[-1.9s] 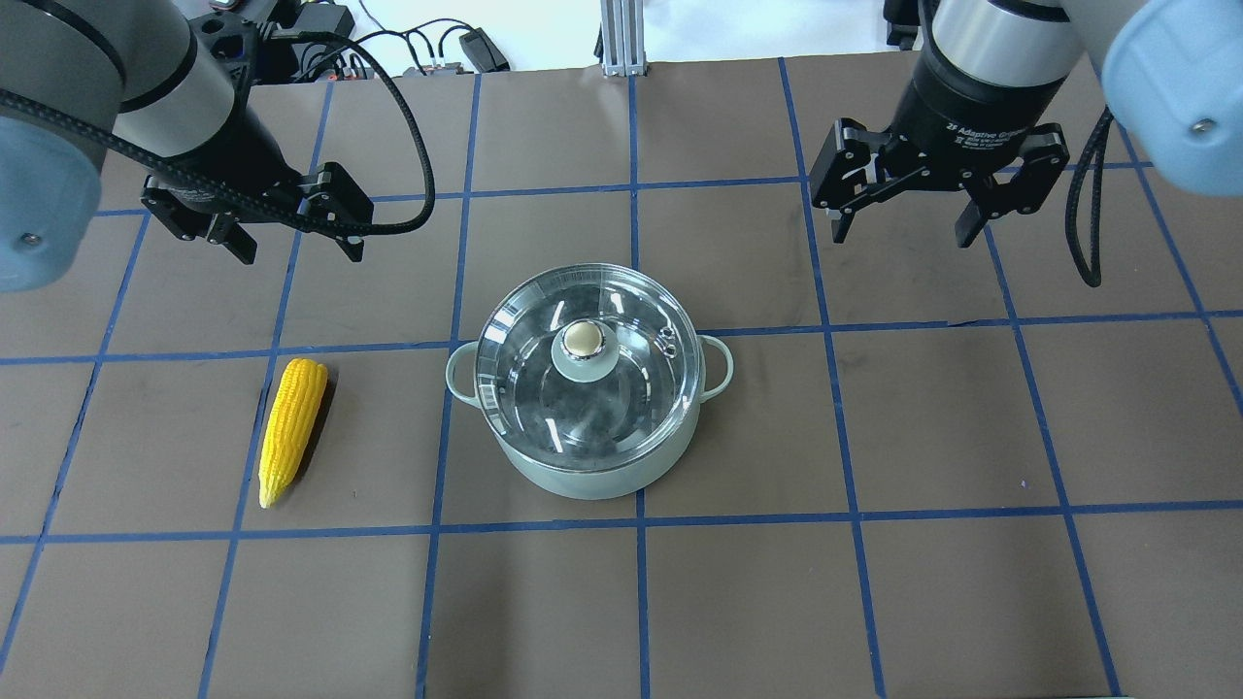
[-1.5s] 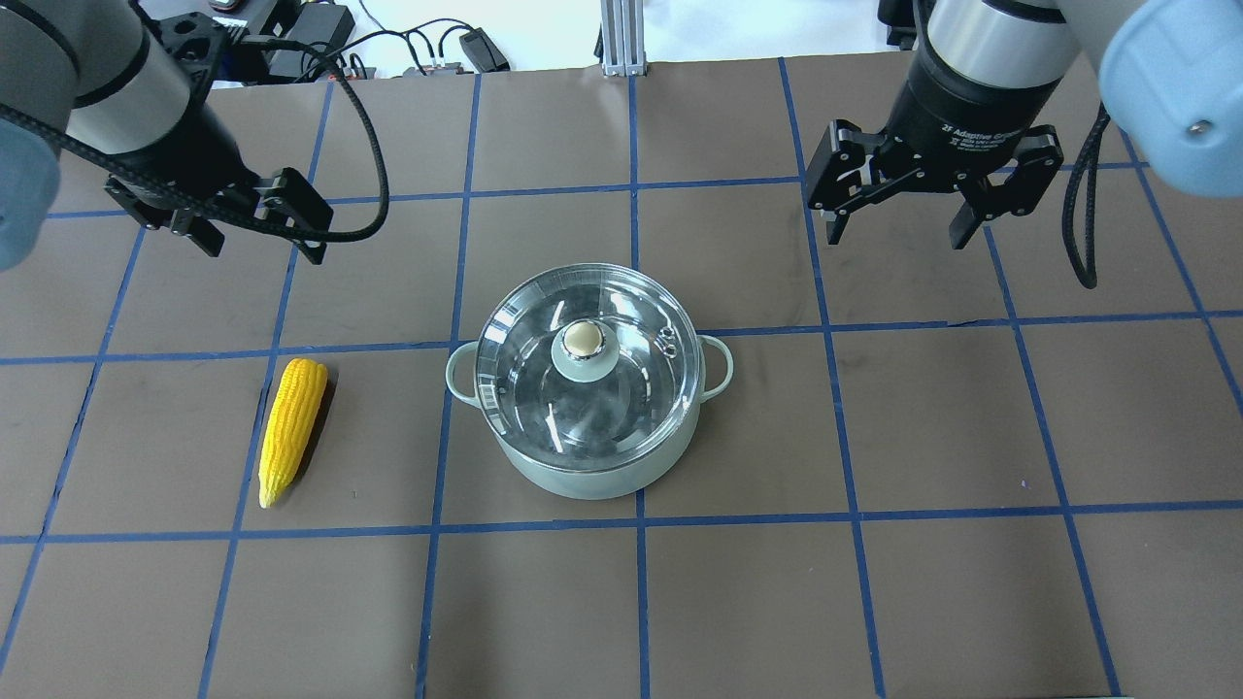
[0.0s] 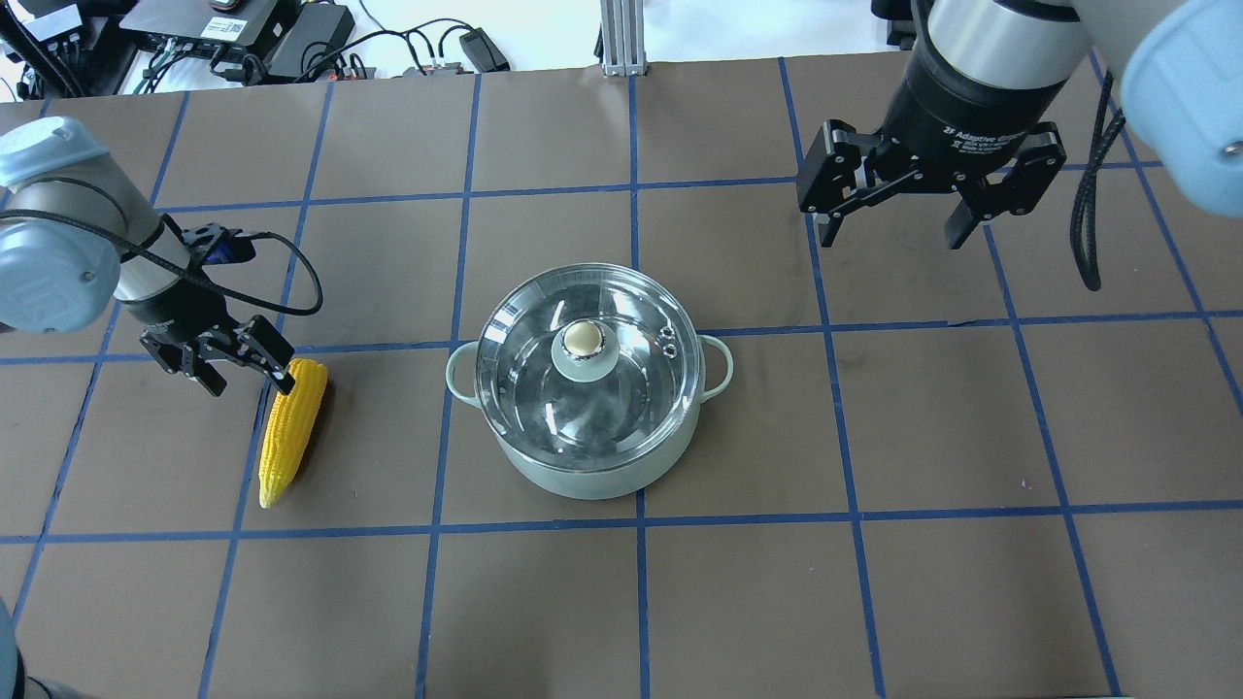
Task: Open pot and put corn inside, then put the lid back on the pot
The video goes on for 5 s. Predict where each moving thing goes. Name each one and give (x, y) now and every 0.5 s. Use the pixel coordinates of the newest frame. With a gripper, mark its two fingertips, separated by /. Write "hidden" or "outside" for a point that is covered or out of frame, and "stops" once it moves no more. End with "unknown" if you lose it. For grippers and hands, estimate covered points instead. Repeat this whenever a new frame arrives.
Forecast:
yellow corn cob: (291, 429) (291, 429) (291, 429) (291, 429) (291, 431) (246, 412) (202, 372) (175, 345) (172, 339) (169, 336) (164, 332)
robot's left gripper: (226, 392)/(290, 390) (247, 422)/(308, 421) (257, 422)/(316, 422) (266, 425)/(316, 425) (280, 429)/(306, 429) (241, 415)/(269, 415) (170, 359)/(198, 356) (162, 342)/(190, 337) (159, 336)/(187, 331) (158, 334)/(187, 330) (150, 330)/(179, 325)

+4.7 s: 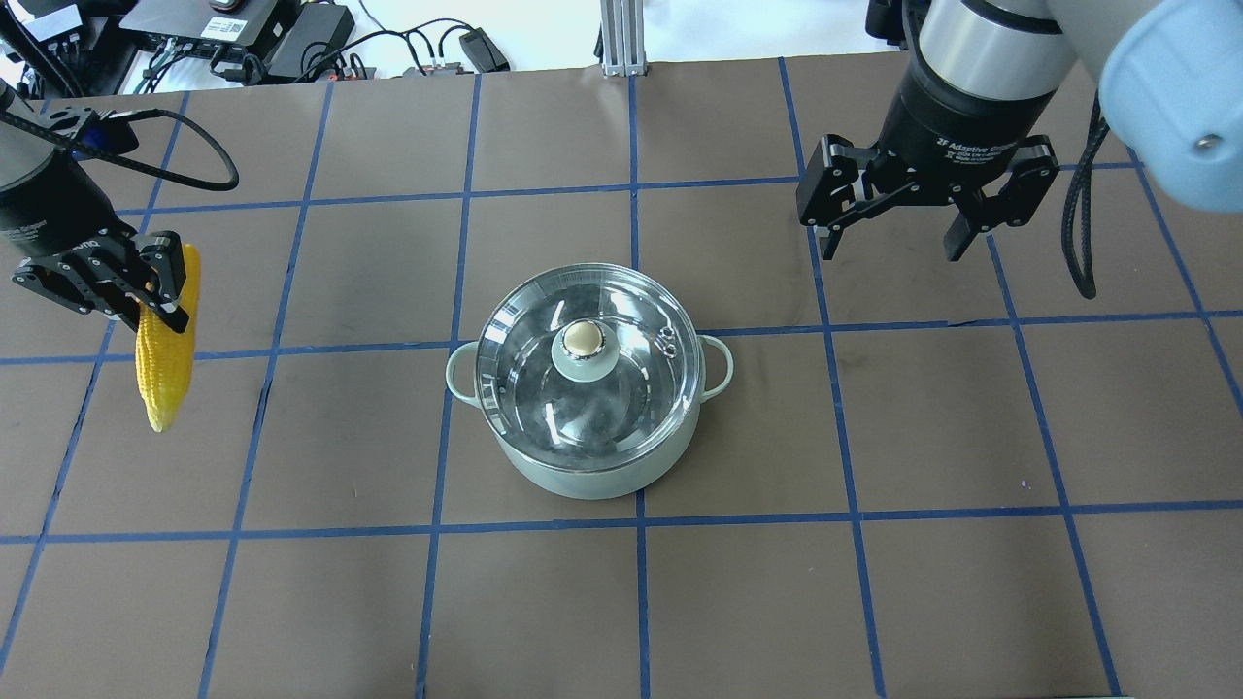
yellow corn cob: (167, 334) (161, 330) (156, 326) (159, 324) (163, 324) (167, 323) (176, 317) (190, 305) (233, 297) (334, 309) (459, 327)
glass pot lid with knob: (588, 365) (588, 365) (588, 365) (588, 365) (588, 365) (588, 365) (588, 365) (587, 365) (593, 344) (690, 309) (851, 290)
robot's left gripper: (154, 332)/(183, 327) (148, 328)/(177, 323) (142, 324)/(172, 319) (147, 321)/(177, 317) (148, 321)/(179, 317) (154, 321)/(184, 317) (165, 312)/(195, 309) (178, 303)/(208, 300) (201, 296)/(232, 294) (318, 301)/(349, 298) (448, 325)/(478, 323)
robot's right gripper: (829, 252)/(945, 254) (830, 253)/(946, 254) (830, 253)/(947, 254) (809, 252)/(924, 260) (593, 287)/(689, 300) (537, 328)/(622, 340) (545, 335)/(622, 346) (560, 343)/(608, 349) (567, 319)/(612, 326) (653, 271)/(708, 279) (832, 250)/(895, 254)

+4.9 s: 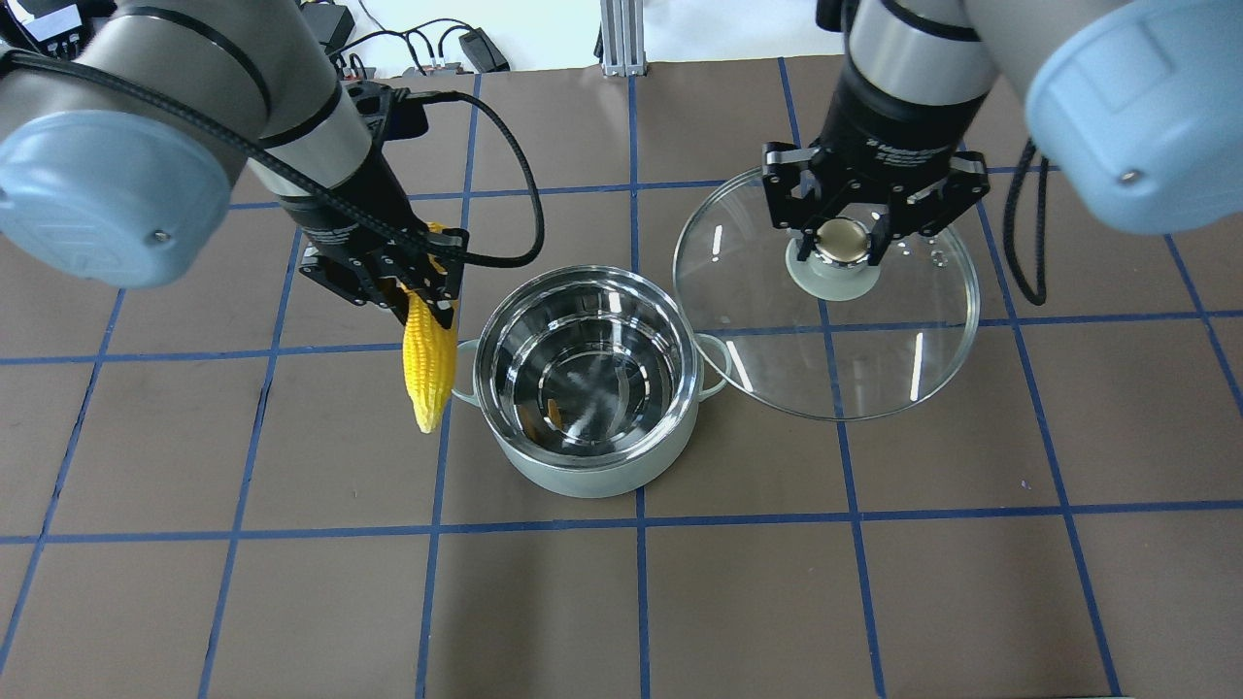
yellow corn cob: (431, 326) (529, 330) (553, 343) (574, 367) (577, 374) stops
glass pot lid with knob: (825, 293) (915, 282) (923, 285) (925, 287) (925, 289) (923, 291) (893, 281) (860, 270) (770, 285) (614, 331) (571, 358)
robot's left gripper: (414, 322)/(444, 320) (517, 319)/(545, 318) (538, 327)/(565, 326) (563, 356)/(588, 356) (561, 361)/(595, 362) (527, 349)/(606, 350) (463, 286)/(547, 289) (361, 241)/(444, 244) (233, 204)/(324, 210) (183, 194)/(287, 198) (169, 192)/(277, 196)
robot's right gripper: (790, 254)/(851, 259) (899, 242)/(963, 245) (910, 245)/(974, 249) (910, 247)/(974, 250) (910, 249)/(974, 253) (909, 251)/(973, 254) (907, 255)/(971, 258) (896, 242)/(959, 247) (753, 228)/(810, 235) (574, 281)/(622, 290) (547, 333)/(592, 341)

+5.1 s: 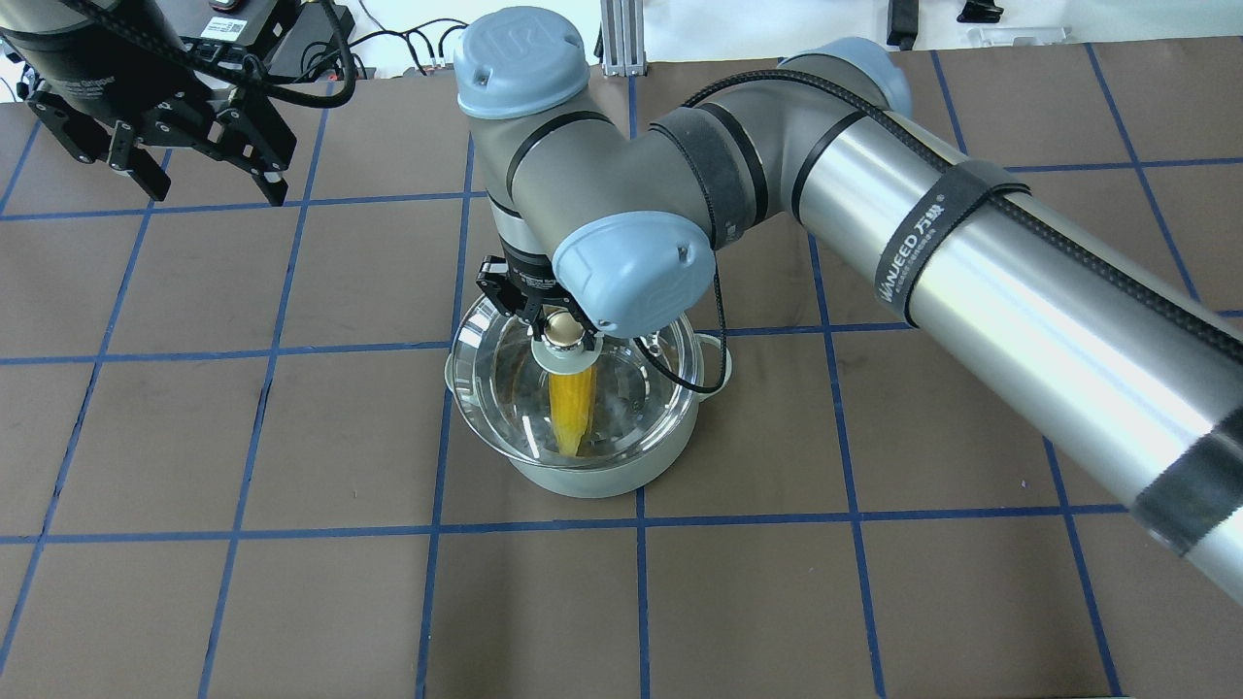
robot's left gripper: (170, 194)/(279, 198) (181, 198)/(288, 201) (187, 207)/(292, 210) (190, 213)/(295, 216) (204, 215)/(310, 216) (207, 221)/(313, 220) stops
robot's right gripper: (546, 333)/(592, 342) (550, 336)/(595, 344) (556, 346)/(601, 353) (558, 342)/(603, 348) (560, 339)/(604, 346) (561, 340)/(605, 347) (559, 338)/(603, 345) (559, 337)/(604, 343) (547, 330)/(621, 341) (570, 293)/(659, 308) (749, 238)/(855, 248)

